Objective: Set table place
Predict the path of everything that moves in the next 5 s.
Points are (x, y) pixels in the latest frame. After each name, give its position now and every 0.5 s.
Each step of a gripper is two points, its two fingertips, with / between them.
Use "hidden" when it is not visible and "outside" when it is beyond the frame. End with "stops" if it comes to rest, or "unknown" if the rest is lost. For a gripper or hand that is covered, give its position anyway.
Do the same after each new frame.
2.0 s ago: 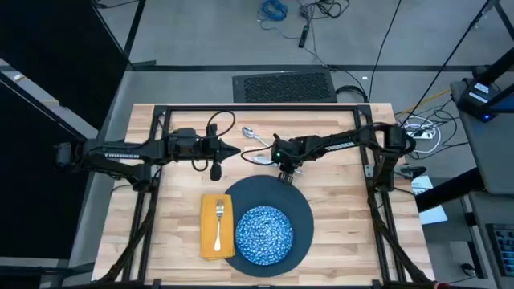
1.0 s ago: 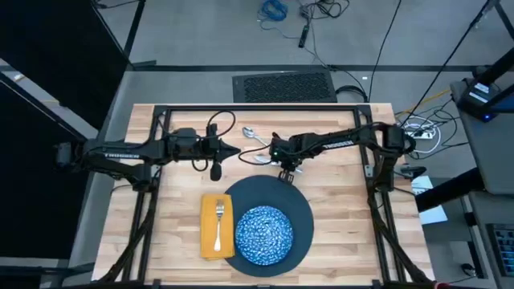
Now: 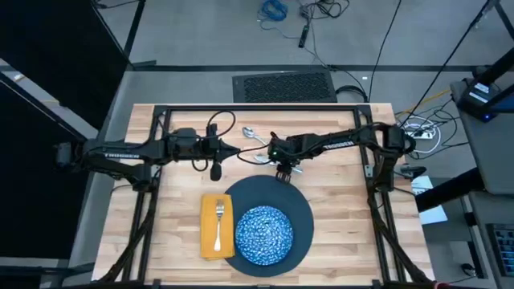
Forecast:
silver table knife: (278, 164) (278, 164) (278, 165) (278, 165) (280, 165) (282, 164) (284, 163) (284, 163) (284, 163) (287, 165) (300, 177)
right gripper: (282, 160)/(279, 169) (283, 161)/(279, 170) (283, 163)/(280, 169) (282, 165)/(280, 169) (282, 164)/(280, 167) (282, 162)/(280, 165) (282, 161)/(280, 164) (282, 161)/(280, 164) (283, 161)/(282, 164) (286, 162)/(284, 165) (300, 175)/(297, 177)

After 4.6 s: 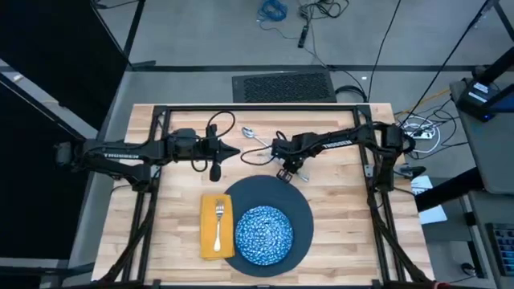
silver table knife: (288, 165) (304, 180) (310, 193) (308, 197) (308, 198) (309, 199) (310, 199) (311, 200) (312, 200) (312, 200) (304, 204)
right gripper: (287, 163)/(284, 165) (303, 177)/(300, 180) (309, 191)/(307, 193) (308, 195)/(305, 197) (309, 196)/(306, 198) (310, 197)/(307, 200) (312, 199)/(308, 201) (313, 201)/(308, 201) (316, 201)/(308, 204) (316, 201)/(308, 205) (310, 206)/(304, 210)

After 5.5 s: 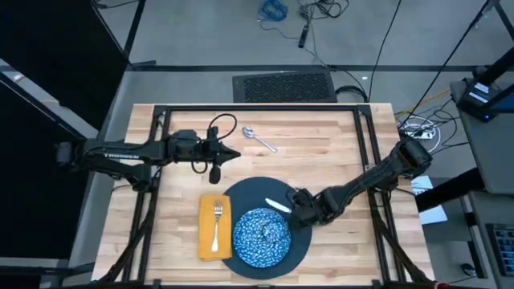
silver table knife: (291, 212) (290, 213) (290, 213) (292, 215) (293, 217) (293, 219) (292, 222) (291, 224) (291, 224) (295, 227) (295, 227)
right gripper: (300, 214)/(297, 218) (300, 216)/(297, 219) (300, 217)/(297, 220) (300, 219)/(297, 222) (300, 221)/(297, 224) (299, 222)/(294, 224) (296, 220)/(290, 223) (292, 215)/(284, 218) (284, 207)/(277, 214) (294, 210)/(286, 214) (296, 211)/(287, 215)

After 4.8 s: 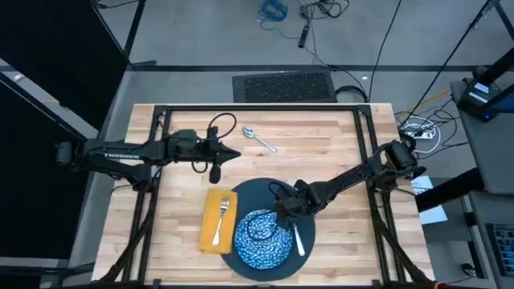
left gripper: (240, 155)/(240, 153) (240, 155)/(240, 153) (240, 155)/(240, 153) (240, 155)/(240, 153) (240, 155)/(240, 153) (240, 155)/(240, 153) (240, 155)/(240, 153) (235, 170)/(235, 168) (226, 193)/(227, 192) (217, 207)/(219, 205) (214, 213)/(215, 211)
right gripper: (296, 210)/(287, 214) (296, 212)/(288, 215) (295, 213)/(289, 216) (296, 214)/(292, 216) (299, 215)/(295, 217) (300, 214)/(294, 216) (300, 207)/(291, 211) (295, 197)/(286, 202) (288, 186)/(280, 192) stops

